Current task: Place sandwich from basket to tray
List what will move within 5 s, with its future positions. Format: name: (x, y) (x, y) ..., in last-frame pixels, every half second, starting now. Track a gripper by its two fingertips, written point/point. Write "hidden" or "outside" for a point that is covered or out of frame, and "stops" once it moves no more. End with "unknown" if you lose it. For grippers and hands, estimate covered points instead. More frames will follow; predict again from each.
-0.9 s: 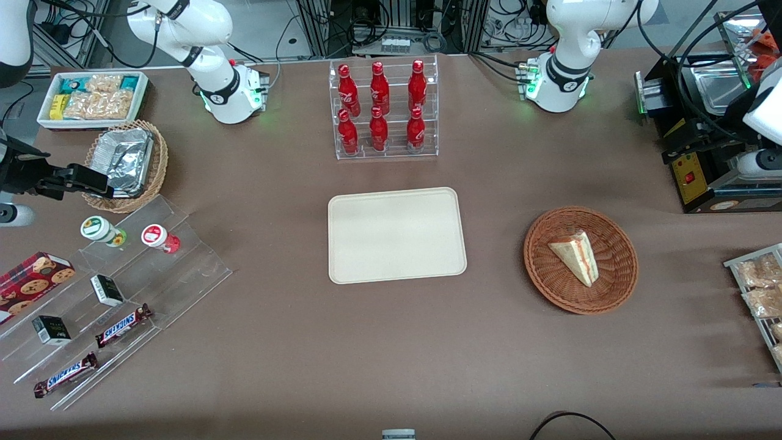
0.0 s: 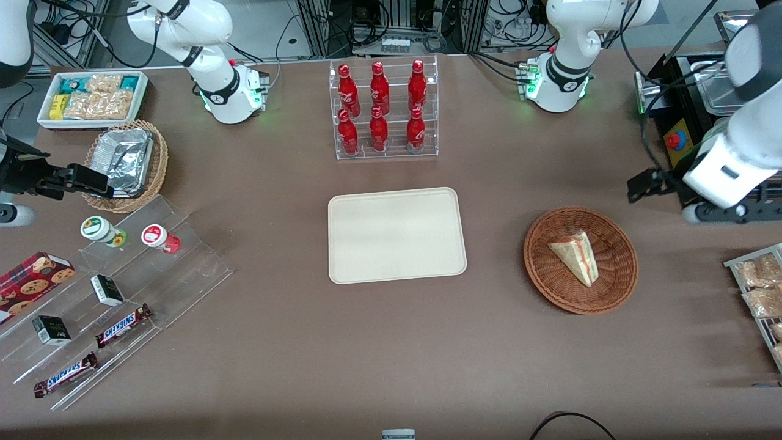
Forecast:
triangular sandwich: (577, 257) (577, 257) (577, 257) (577, 257) (576, 258) (576, 259) (575, 260) (583, 247) (522, 230) (447, 225) (414, 226)
gripper: (633, 197)/(680, 196) (599, 232)/(638, 222) (578, 244)/(610, 229) (571, 252)/(600, 237) (565, 257)/(592, 242) (564, 256)/(588, 242) (571, 253)/(581, 247) (585, 234)/(590, 232) (519, 211)/(525, 209) (443, 207)/(449, 207) (400, 211)/(405, 211)

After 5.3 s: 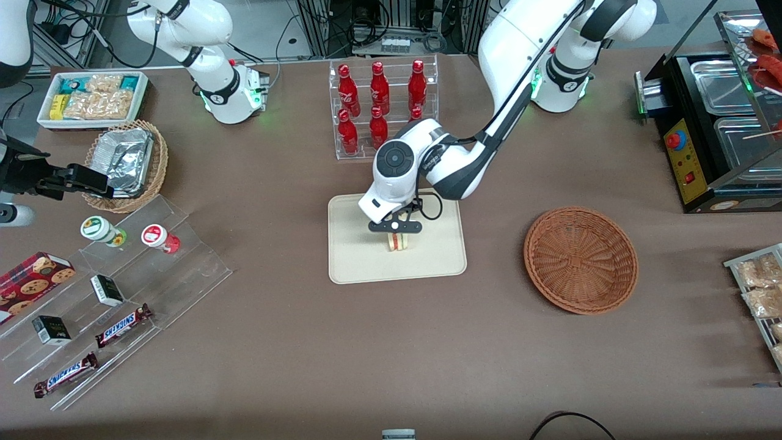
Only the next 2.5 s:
gripper: (395, 214)/(400, 214) (391, 215)/(405, 215) (385, 216)/(419, 213) (453, 202)/(494, 193) (569, 179)/(617, 175) (630, 175)/(680, 176)

